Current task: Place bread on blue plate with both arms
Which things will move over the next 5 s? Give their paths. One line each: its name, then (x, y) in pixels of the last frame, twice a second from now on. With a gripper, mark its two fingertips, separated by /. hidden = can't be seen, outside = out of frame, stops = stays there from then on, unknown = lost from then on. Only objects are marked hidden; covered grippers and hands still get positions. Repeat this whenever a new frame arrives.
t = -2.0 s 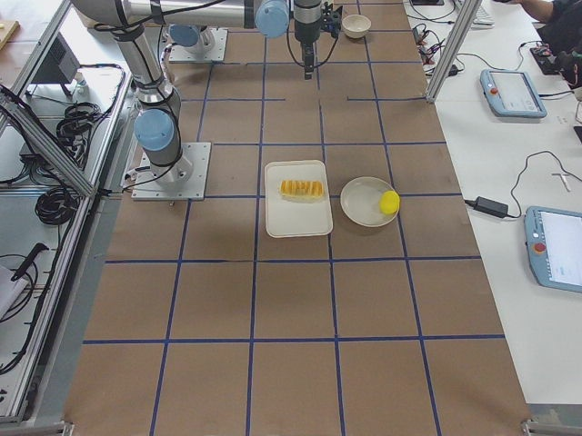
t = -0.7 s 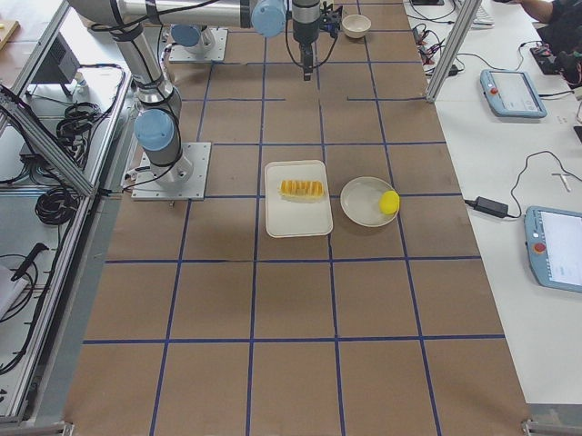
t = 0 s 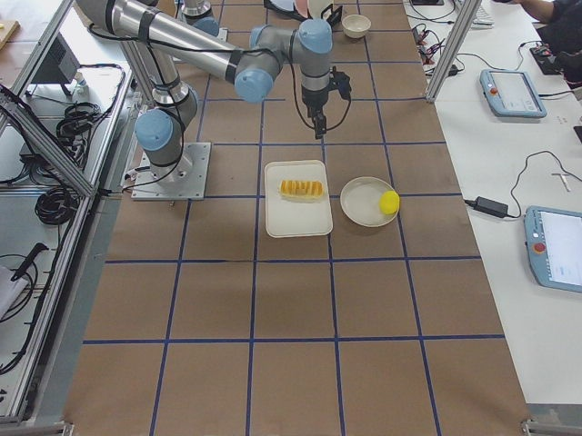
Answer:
ridged yellow bread: (301, 188) (301, 188) (301, 188) (301, 187) (302, 183) (303, 178) (305, 148) (307, 115) (309, 84) (304, 73) (304, 70)
robot's right gripper: (313, 122)/(320, 142) (316, 153)/(322, 172) (311, 167)/(316, 187) (304, 170)/(308, 190) (300, 183)/(301, 188) (306, 179)/(306, 180) (316, 153)/(317, 155) (320, 118)/(321, 120) (314, 83)/(315, 85) (309, 71)/(309, 72) (305, 68)/(305, 70)

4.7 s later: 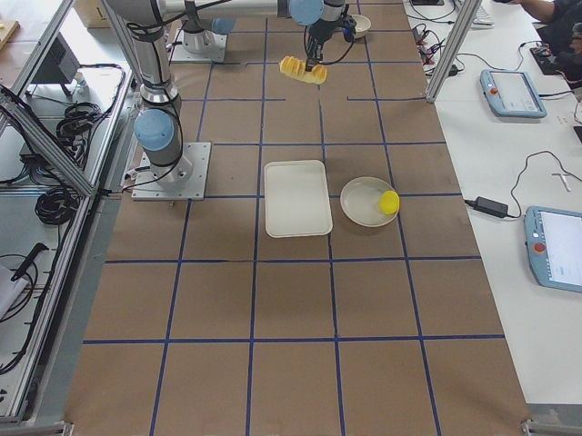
ridged yellow bread: (303, 70) (304, 69) (306, 69) (306, 70) (306, 71) (306, 72) (306, 70) (306, 67) (310, 68) (320, 74) (329, 79)
blue plate: hidden hidden hidden hidden hidden (330, 38) (327, 52) (323, 74) (320, 89) stops
robot's left gripper: outside outside outside outside outside outside (329, 38)/(329, 39) (325, 59)/(325, 60) (321, 65)/(321, 67) (319, 23)/(323, 32) outside
robot's right gripper: (307, 68)/(307, 70) (305, 68)/(305, 69) (309, 67)/(310, 68) (309, 69)/(310, 71) (309, 70)/(310, 71) (309, 70)/(310, 71) (309, 69)/(310, 72) (309, 68)/(309, 70) (315, 65)/(315, 67) (327, 70)/(328, 72) (330, 75)/(332, 80)

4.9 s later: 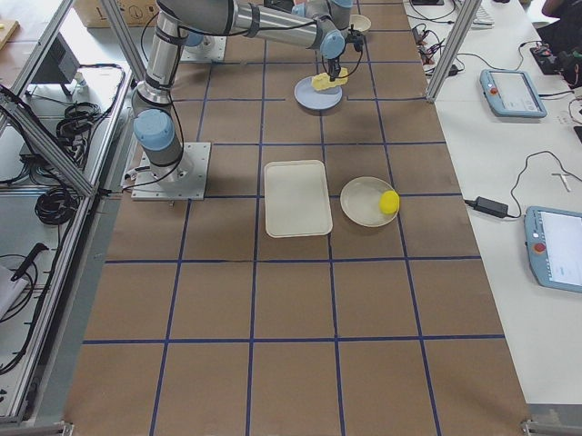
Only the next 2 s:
robot's right gripper: (331, 75)/(332, 80) (331, 66)/(335, 78) (331, 53)/(335, 67) (323, 57)/(325, 73) (317, 57)/(319, 73)

